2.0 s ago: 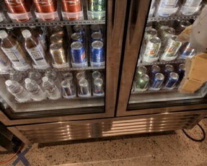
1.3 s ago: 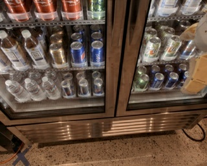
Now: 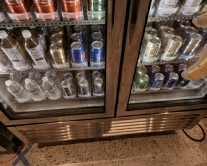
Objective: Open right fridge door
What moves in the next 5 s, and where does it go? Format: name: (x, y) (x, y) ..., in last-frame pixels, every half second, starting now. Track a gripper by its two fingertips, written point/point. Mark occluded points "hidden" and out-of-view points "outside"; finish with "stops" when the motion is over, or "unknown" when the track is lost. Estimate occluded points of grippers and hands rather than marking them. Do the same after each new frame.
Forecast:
robot gripper: (193, 21)/(182, 75) (186, 23)/(177, 62) (178, 23)/(171, 54) (170, 22)/(166, 50) (162, 21)/(160, 46) (155, 18)/(154, 41) (150, 16)/(149, 39) (142, 19)/(142, 40) (132, 23)/(135, 42) (129, 25)/(132, 41) (129, 26)/(131, 35)

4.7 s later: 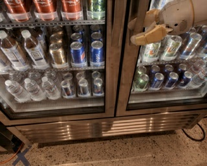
robot gripper: (128, 26)/(131, 40) (129, 26)/(131, 32) (129, 26)/(131, 30) (129, 26)/(132, 30) (129, 26)/(131, 29) (129, 25)/(131, 29) (128, 25)/(131, 29) (128, 24)/(130, 28) (128, 24)/(130, 28) (127, 24)/(129, 28) (126, 25)/(128, 29)

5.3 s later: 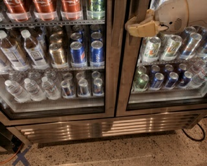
robot gripper: (125, 26)/(128, 29) (126, 25)/(128, 29) (126, 24)/(129, 28) (126, 22)/(129, 26) (126, 22)/(129, 26) (126, 22)/(128, 26) (126, 23)/(128, 26) (126, 23)/(128, 27) (126, 23)/(128, 27) (126, 20)/(129, 24) (126, 20)/(129, 24)

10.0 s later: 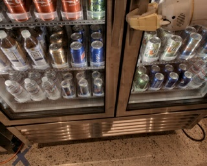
robot gripper: (126, 17)/(129, 21) (126, 15)/(126, 29) (126, 15)/(130, 37) (127, 14)/(132, 41) (126, 14)/(133, 42) (126, 15)/(135, 43) (127, 14)/(138, 44) (128, 14)/(139, 45) (129, 13)/(140, 45) (130, 13)/(138, 41) (129, 13)/(130, 33)

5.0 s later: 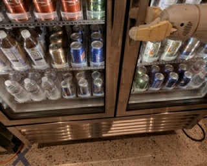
steel-framed glass fridge door: (164, 57) (164, 57) (164, 57) (165, 59) (166, 61) (166, 61) (167, 62) (167, 63) (168, 64) (169, 64) (169, 65)
robot gripper: (129, 13)/(130, 33) (129, 15)/(130, 25) (130, 16)/(132, 22) (128, 19)/(131, 22) (130, 22)/(133, 25) (130, 23)/(133, 25) (131, 23)/(134, 26) (132, 24)/(135, 27) (134, 25)/(136, 28) (135, 26)/(138, 29) (136, 28)/(139, 30)

